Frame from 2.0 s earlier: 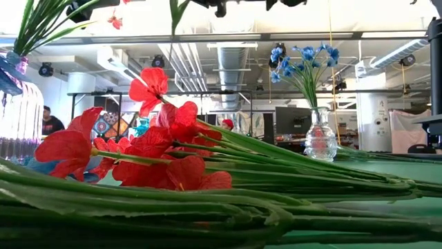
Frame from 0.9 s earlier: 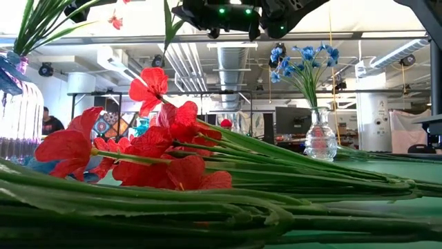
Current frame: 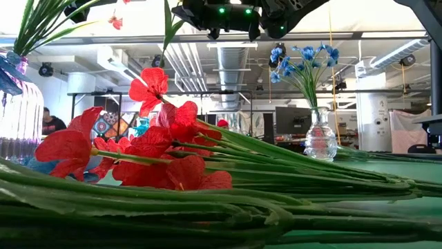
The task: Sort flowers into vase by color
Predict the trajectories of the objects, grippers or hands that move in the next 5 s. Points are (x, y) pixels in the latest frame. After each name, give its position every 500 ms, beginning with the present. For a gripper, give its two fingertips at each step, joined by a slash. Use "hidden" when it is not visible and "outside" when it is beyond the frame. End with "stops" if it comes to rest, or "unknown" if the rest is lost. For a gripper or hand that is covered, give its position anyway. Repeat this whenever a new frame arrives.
yellow tulip: (170, 30) (170, 32) (171, 33) (171, 34) stops
robot's right gripper: (173, 11)/(173, 11) (173, 12)/(173, 12) (173, 13)/(174, 14) (175, 16)/(175, 16) (175, 18)/(175, 18) (175, 19)/(175, 19) stops

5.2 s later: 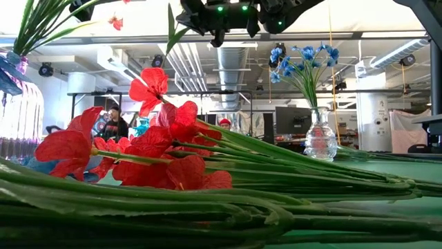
yellow tulip: (173, 37) (172, 36) (173, 33) (168, 36) (159, 40) (157, 40) (157, 41) (157, 44) (157, 49) (159, 55) (159, 59)
robot's right gripper: (177, 19)/(177, 19) (177, 19)/(177, 19) (177, 14)/(177, 14) (171, 19)/(171, 20) (159, 22)/(159, 22) (158, 23)/(158, 23) (158, 28)/(158, 28) (158, 27)/(158, 27) (157, 32)/(157, 32) (154, 38)/(160, 43) (152, 36)/(165, 46)

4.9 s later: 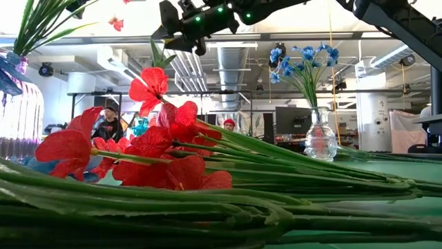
yellow tulip: (160, 59) (159, 57) (158, 56) (158, 56) (157, 55) (158, 61) (162, 74) stops
robot's left gripper: outside outside outside outside (125, 1)/(125, 0) (125, 4)/outside (123, 11)/(123, 7) (122, 8)/(122, 3) outside (111, 3)/outside (112, 4)/outside
robot's right gripper: (153, 36)/(164, 45) (147, 32)/(160, 44) (146, 27)/(160, 41) (146, 24)/(159, 37) (144, 19)/(156, 32) (145, 23)/(156, 36) (147, 12)/(158, 25) outside outside outside outside

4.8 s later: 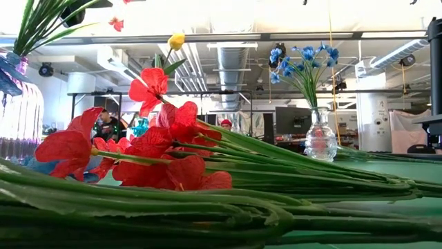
red flower bunch: (204, 154) (204, 154) (204, 154) (204, 154) (218, 150) (253, 93) (273, 18) (263, 18) (233, 28) (223, 26) (180, 24)
robot's left gripper: (111, 3)/outside (115, 7)/outside (118, 11)/(118, 4) (118, 8)/(117, 1) outside outside outside outside outside outside outside
robot's right gripper: outside outside/(313, 38) (303, 30)/(287, 92) (297, 124)/(284, 155) (289, 166)/(284, 169) (293, 99)/(292, 100) outside outside outside outside outside

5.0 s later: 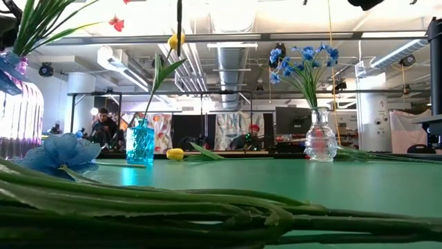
red flower bunch: (180, 24) (180, 24) (180, 26) (164, 17) (96, 17) (46, 15) (33, 17) (25, 19) stops

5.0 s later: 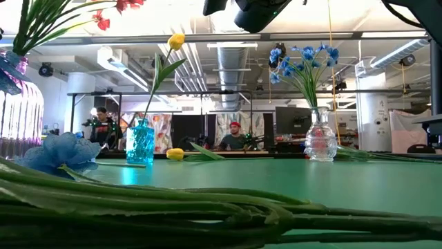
red flower bunch: (22, 19) (17, 17) (3, 21) (8, 19) (13, 18) (22, 19) (26, 22) stops

